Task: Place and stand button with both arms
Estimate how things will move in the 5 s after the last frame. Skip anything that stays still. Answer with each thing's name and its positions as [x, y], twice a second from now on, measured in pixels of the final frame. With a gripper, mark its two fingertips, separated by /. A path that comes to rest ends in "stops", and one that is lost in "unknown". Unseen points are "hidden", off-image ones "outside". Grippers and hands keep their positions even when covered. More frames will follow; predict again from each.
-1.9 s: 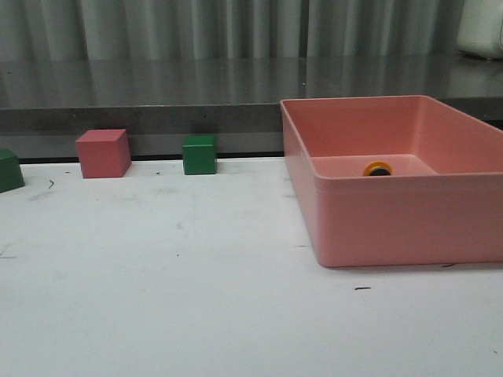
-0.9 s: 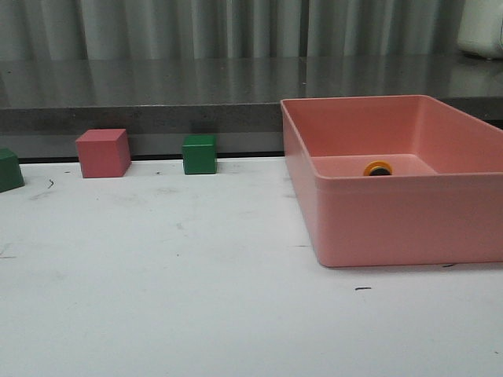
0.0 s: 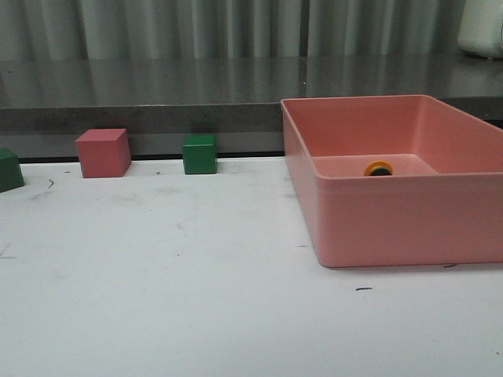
yellow push button: [380, 184] [380, 184] [380, 184] [380, 184] [380, 184] [380, 184] [376, 137] [346, 91] [270, 65] [172, 137] [167, 182]
robot's right gripper: outside outside outside [391, 67]/[448, 76] [367, 143]/[417, 150] [363, 189]/[410, 194] [373, 173]/[403, 176] [319, 81]/[349, 83] [243, 65]/[276, 68] [137, 145]/[173, 147] [139, 215]/[173, 215]

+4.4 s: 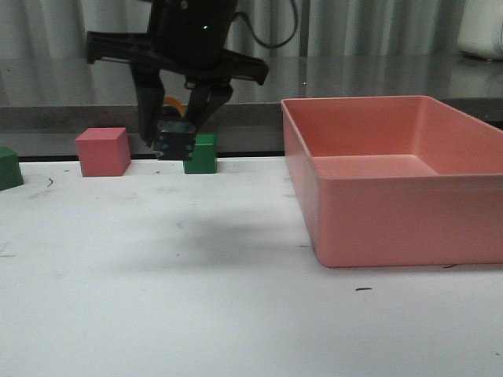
yellow push button: [173, 130] [167, 174] [162, 219] [163, 224] stops
robot's left gripper: outside outside outside outside outside outside outside outside outside outside [46, 123]/[114, 109]
robot's right gripper: [146, 136]/[182, 139] [137, 206]/[171, 206] [140, 223]/[174, 223] [133, 188]/[178, 188] [140, 78]/[140, 78] outside outside outside stops

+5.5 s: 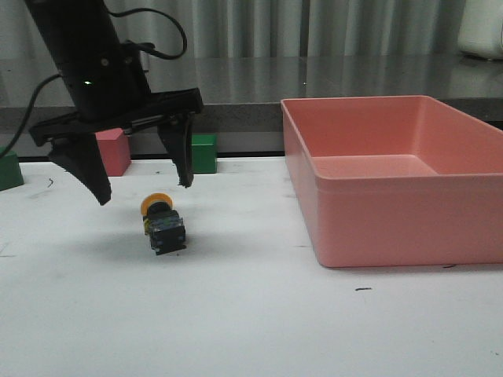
yellow push button: [163, 225] [163, 225] [161, 222] [150, 201] [128, 159] [108, 120] [131, 165] [136, 188] [131, 199] [129, 204] [127, 209]
robot's left gripper: [115, 199]/[177, 187] [136, 230]/[194, 220] [149, 232]/[182, 227] [138, 191]/[169, 190] [88, 128]/[120, 126] [107, 131]/[132, 136] [141, 183]/[164, 189] [138, 203]/[160, 210] [136, 213]/[159, 220] [131, 218]/[158, 226] [114, 167]/[150, 173]

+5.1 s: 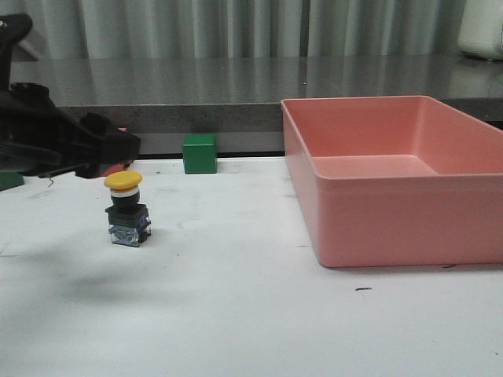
robot's left gripper: [106, 157]/[144, 161] outside outside stops

